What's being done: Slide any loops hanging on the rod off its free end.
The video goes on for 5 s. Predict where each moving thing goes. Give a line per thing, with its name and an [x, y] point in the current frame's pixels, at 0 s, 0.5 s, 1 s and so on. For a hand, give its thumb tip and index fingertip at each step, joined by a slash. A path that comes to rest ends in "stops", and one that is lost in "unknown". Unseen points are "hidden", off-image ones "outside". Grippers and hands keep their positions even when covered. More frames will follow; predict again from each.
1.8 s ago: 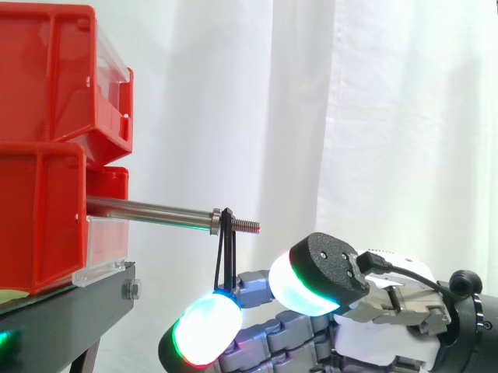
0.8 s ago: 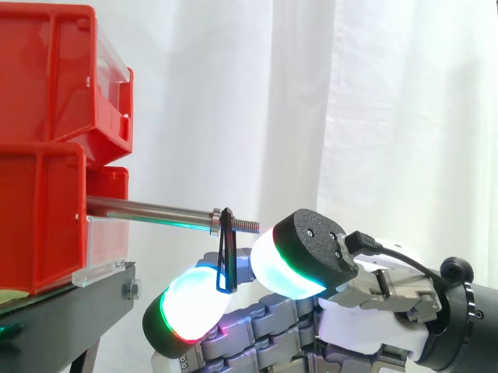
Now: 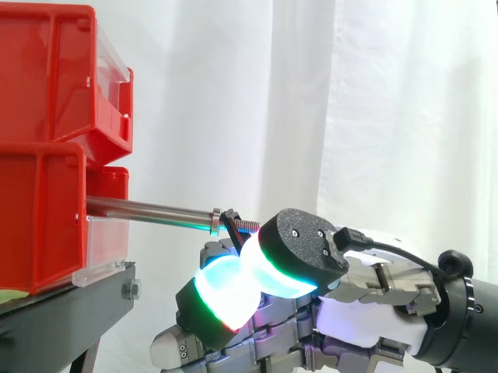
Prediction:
thin black loop: [247, 246] [248, 246] [258, 249] [296, 230] [332, 211] [355, 198] [342, 210] [344, 184] [345, 176] [355, 173] [369, 194]
thin black loop: [244, 247] [245, 247] [255, 249] [294, 230] [331, 212] [352, 202] [340, 212] [345, 179] [346, 171] [359, 167] hidden
thin black loop: [241, 249] [243, 249] [252, 250] [291, 232] [329, 215] [349, 206] [340, 214] [345, 176] [347, 166] [366, 159] hidden
robot hand with glowing fingertips: [247, 269]/[247, 271] [247, 270]/[250, 272] [258, 274]/[260, 275] [307, 249]/[306, 250] [350, 228]/[346, 229] [366, 222]/[356, 223] [363, 216]/[356, 221] [361, 193]/[345, 189] [360, 184]/[339, 177] [373, 192]/[343, 173] [382, 197]/[348, 176]

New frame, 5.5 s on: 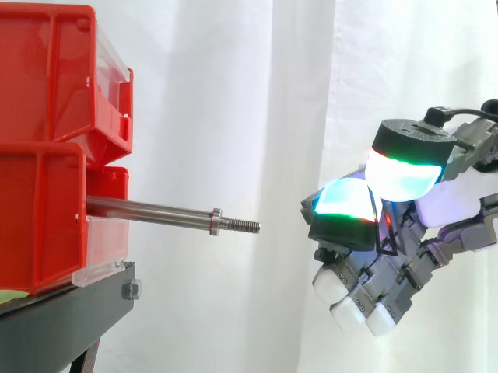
thin black loop: [382, 220] [406, 227] [405, 216] [398, 208] [395, 221] [394, 224] [404, 218] [412, 221] [416, 227] [415, 233] [412, 237]
robot hand with glowing fingertips: [390, 200]/[354, 180] [395, 210]/[368, 197] [384, 204]/[365, 198] [379, 202]/[365, 201] [386, 205]/[365, 201] [379, 197]/[366, 201] [380, 200]/[370, 201] [385, 210]/[376, 210] [390, 217]/[380, 216] [389, 220]/[379, 218] [385, 223]/[376, 222]

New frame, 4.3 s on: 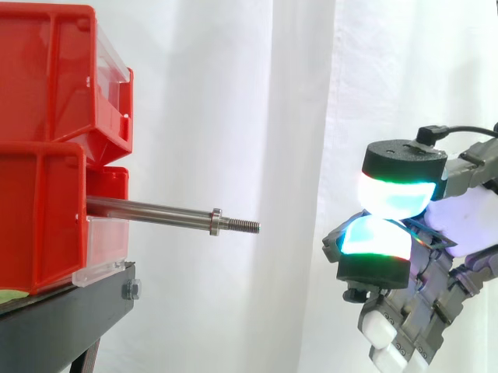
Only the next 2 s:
thin black loop: [416, 232] [413, 235] [410, 239] [406, 243] [406, 244]
robot hand with glowing fingertips: [391, 218]/[381, 217] [387, 222]/[377, 220] [383, 225]/[374, 224] [379, 228]/[370, 227] [379, 230]/[370, 227]

